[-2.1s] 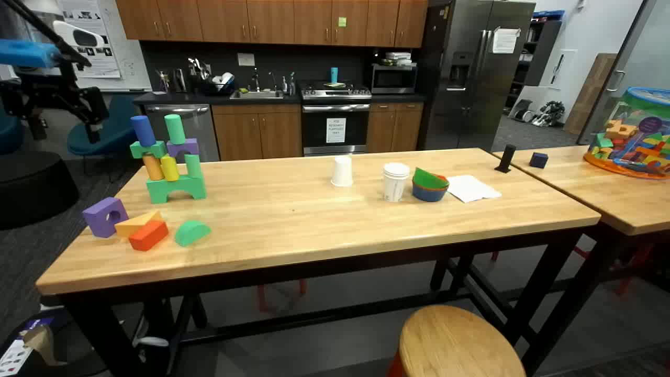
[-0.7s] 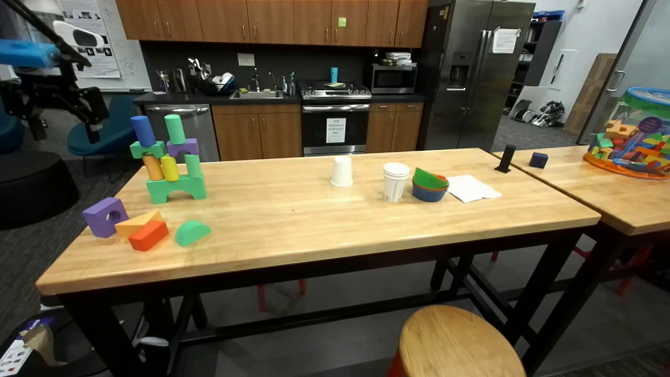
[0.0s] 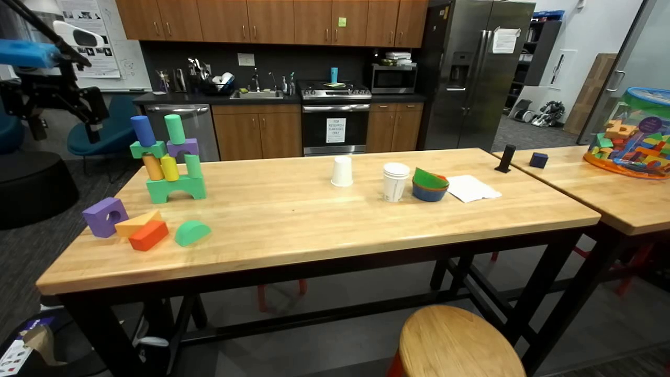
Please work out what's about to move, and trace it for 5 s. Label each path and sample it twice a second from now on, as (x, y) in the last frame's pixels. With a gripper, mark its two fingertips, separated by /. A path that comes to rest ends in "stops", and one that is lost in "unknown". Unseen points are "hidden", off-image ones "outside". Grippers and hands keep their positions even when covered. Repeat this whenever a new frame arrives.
gripper: (94, 144)/(45, 141) (95, 144)/(45, 141) (93, 158)/(45, 156) (99, 175)/(55, 174) (107, 185)/(71, 183) (114, 187)/(81, 185) (118, 193)/(87, 191) (118, 200)/(89, 197) (118, 205)/(88, 202) (118, 209)/(89, 206) (117, 212)/(98, 210)

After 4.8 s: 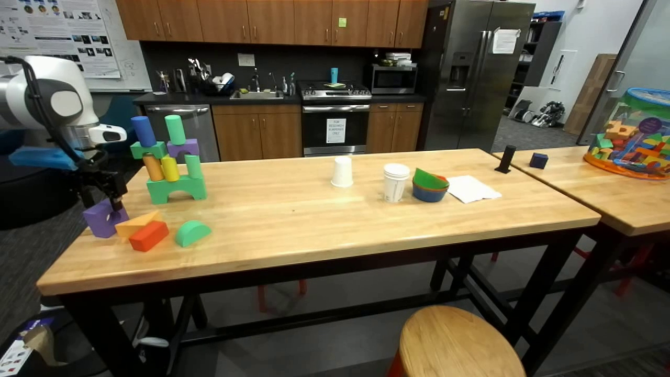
purple foam block with round hole: (106, 217) (106, 217) (98, 207) (70, 140) (59, 95) (59, 91) (72, 87) (96, 80) (115, 73) stops
gripper: (119, 210)/(93, 208) (115, 213)/(102, 211) (108, 205)/(95, 203) (81, 133)/(63, 132) (67, 79)/(47, 79) (68, 83)/(49, 83) (79, 80)/(63, 79) (102, 77)/(93, 74) (116, 69)/(110, 63) (114, 70)/(109, 64) (108, 66)/(110, 60)

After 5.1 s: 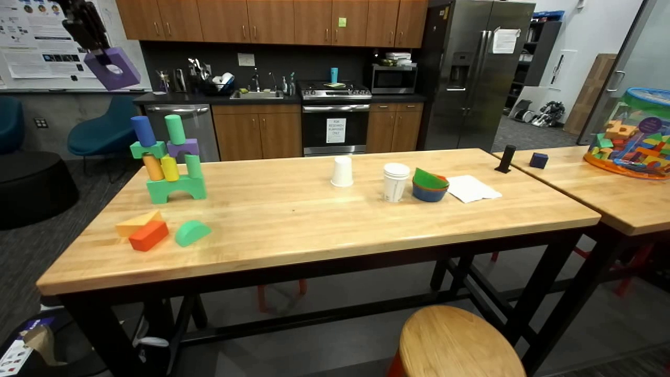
purple foam block with round hole: (112, 69) (133, 67) (134, 68) (131, 78) (125, 75) (126, 76) (127, 79) (128, 83) (133, 86) (139, 89) (143, 90)
gripper: (109, 66)/(112, 59) (127, 65)/(134, 58) (127, 65)/(135, 59) (123, 73)/(131, 67) (119, 70)/(127, 66) (119, 69)/(127, 66) (119, 69)/(127, 66) (122, 78)/(130, 74) (131, 83)/(137, 79) (140, 84)/(146, 80) (138, 84)/(144, 81)

